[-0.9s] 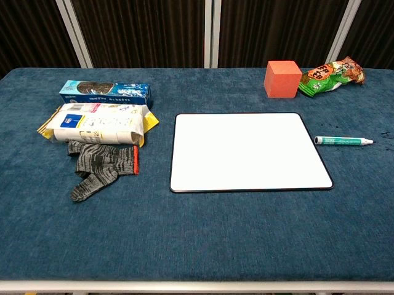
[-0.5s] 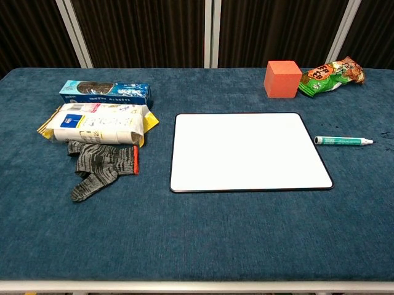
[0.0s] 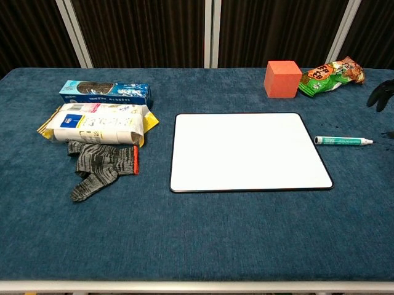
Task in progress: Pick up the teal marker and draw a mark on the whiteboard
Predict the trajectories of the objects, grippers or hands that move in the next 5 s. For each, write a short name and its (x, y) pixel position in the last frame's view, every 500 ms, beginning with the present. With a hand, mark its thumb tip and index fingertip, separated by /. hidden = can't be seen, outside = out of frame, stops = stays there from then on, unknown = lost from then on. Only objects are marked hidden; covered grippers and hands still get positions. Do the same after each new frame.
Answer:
teal marker: (344, 141) (344, 141) (343, 140) (315, 129) (262, 113) (220, 107) (212, 112) (217, 114) (211, 118) (224, 118) (267, 105)
black-framed whiteboard: (245, 152) (245, 152) (245, 152) (239, 153) stops
black and silver robot hand: (387, 134)/(368, 104) (337, 142)/(328, 128) (334, 145)/(326, 134) (307, 132)/(301, 121) (256, 109)/(255, 99) (216, 99)/(219, 90) (209, 104)/(212, 95) (213, 107)/(216, 97) (207, 110)/(209, 101) (219, 111)/(221, 101) (263, 106)/(259, 96)

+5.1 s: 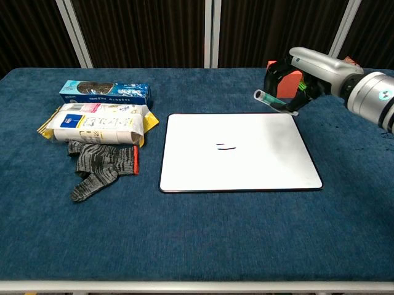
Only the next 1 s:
teal marker: (275, 103) (339, 127) (337, 142)
black and silver robot hand: (272, 105)/(267, 95) (336, 131)/(324, 124) (349, 125)/(311, 100)

